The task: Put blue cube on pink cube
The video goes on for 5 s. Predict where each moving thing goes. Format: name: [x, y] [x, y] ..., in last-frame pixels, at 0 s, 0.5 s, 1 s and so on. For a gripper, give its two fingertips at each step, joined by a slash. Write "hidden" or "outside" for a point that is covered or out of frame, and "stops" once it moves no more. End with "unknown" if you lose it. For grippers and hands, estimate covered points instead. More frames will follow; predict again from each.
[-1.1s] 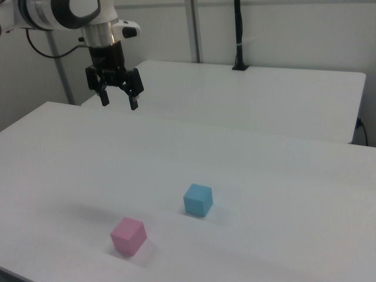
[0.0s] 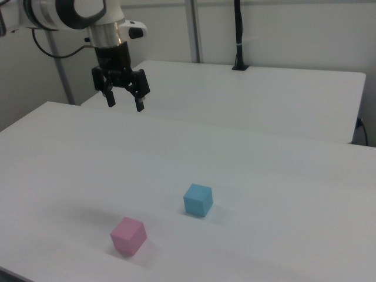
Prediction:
blue cube: [198, 200] [198, 200] [198, 200] [198, 200] [198, 200] [198, 200] [198, 200] [197, 196] [189, 171] [180, 146] [167, 129]
gripper: [141, 111]/[115, 107] [167, 118]/[139, 113] [189, 126]/[160, 122] [194, 131]/[165, 126] [202, 150]/[174, 145] [209, 183]/[182, 176] [213, 199]/[186, 194] [211, 206]/[192, 202] [211, 195]/[193, 192] [192, 136]/[173, 133] [180, 136]/[161, 133]

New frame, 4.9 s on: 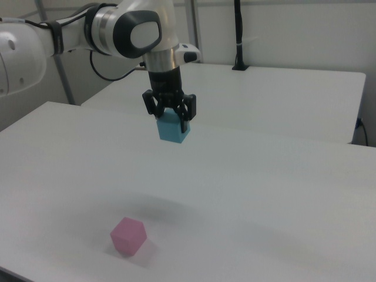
blue cube: [173, 126] [140, 141] [107, 155] [111, 184] [116, 205] [119, 210] [122, 216] stops
gripper: [185, 132]/[166, 129] [140, 150]/[120, 147] [117, 162]/[98, 158] [125, 194]/[107, 190] [128, 211]/[110, 207] [134, 219]/[116, 215] [134, 221]/[116, 216] [139, 222]/[113, 215] [126, 156]/[98, 151] [126, 111]/[97, 109] [138, 112]/[111, 110]

